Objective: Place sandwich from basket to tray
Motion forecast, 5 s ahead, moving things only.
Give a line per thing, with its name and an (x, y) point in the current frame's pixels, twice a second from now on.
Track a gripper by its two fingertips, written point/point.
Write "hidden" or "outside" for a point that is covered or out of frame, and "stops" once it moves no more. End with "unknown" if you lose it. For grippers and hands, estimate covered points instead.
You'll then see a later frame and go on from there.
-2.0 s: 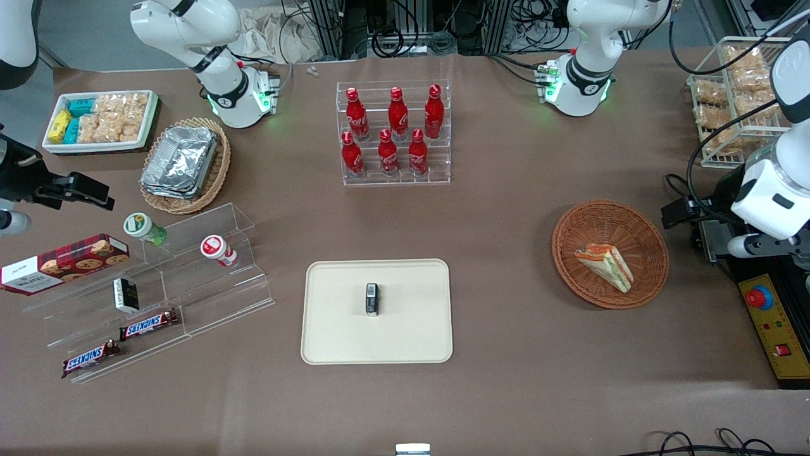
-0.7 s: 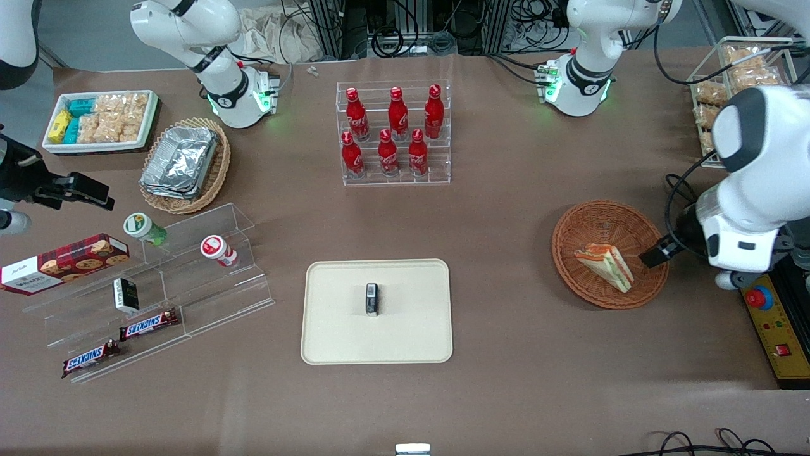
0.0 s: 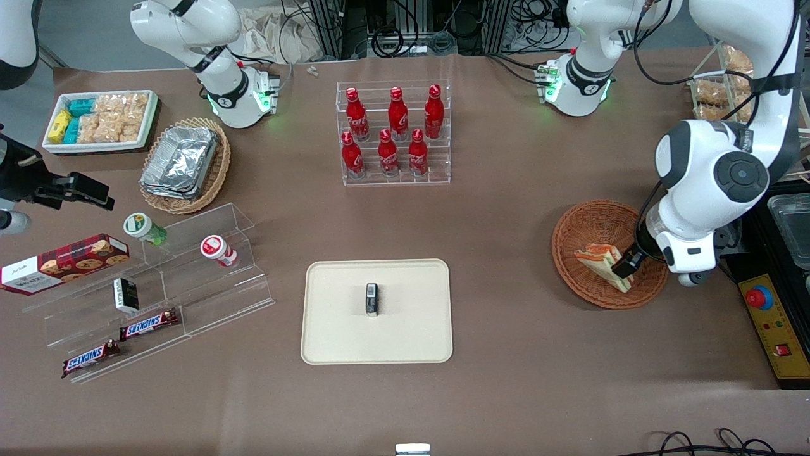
wrapped triangular sandwich: (607, 266) (607, 266) (607, 266) (607, 266) (607, 266) (607, 266) (607, 267) (607, 268) (612, 266) (619, 258) (622, 249)
gripper: (617, 272)/(637, 242) (608, 267)/(625, 237) (606, 269)/(622, 240) (603, 271)/(618, 243) (600, 273)/(615, 245) (596, 274)/(611, 247) (598, 271)/(607, 254) (598, 270)/(606, 256) (604, 266)/(607, 261) (633, 253)/(637, 247) (686, 220)/(693, 215)

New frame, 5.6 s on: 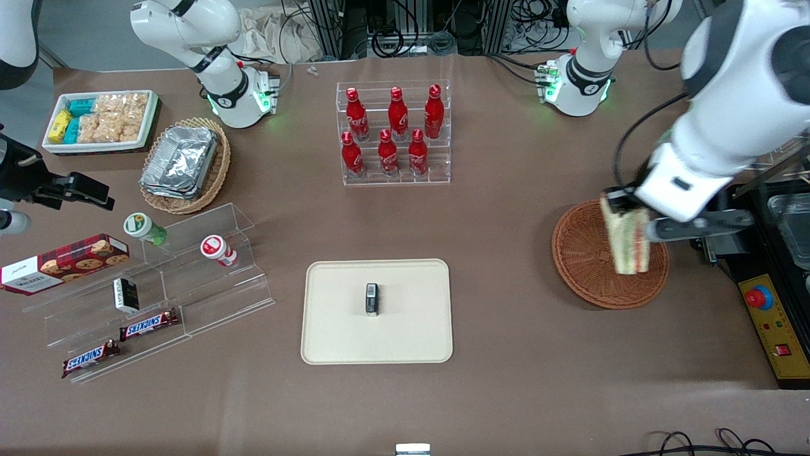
wrapped triangular sandwich: (626, 237) (511, 278) (432, 310) (426, 313) stops
gripper: (613, 215)/(621, 214) (501, 251)/(509, 251) (426, 290)/(432, 291) (422, 299)/(428, 300) (417, 299)/(423, 299) (409, 300)/(435, 300) (410, 308)/(447, 309) (475, 307)/(516, 302) (542, 263)/(585, 257) (629, 241)/(675, 229) (670, 233)/(718, 222)

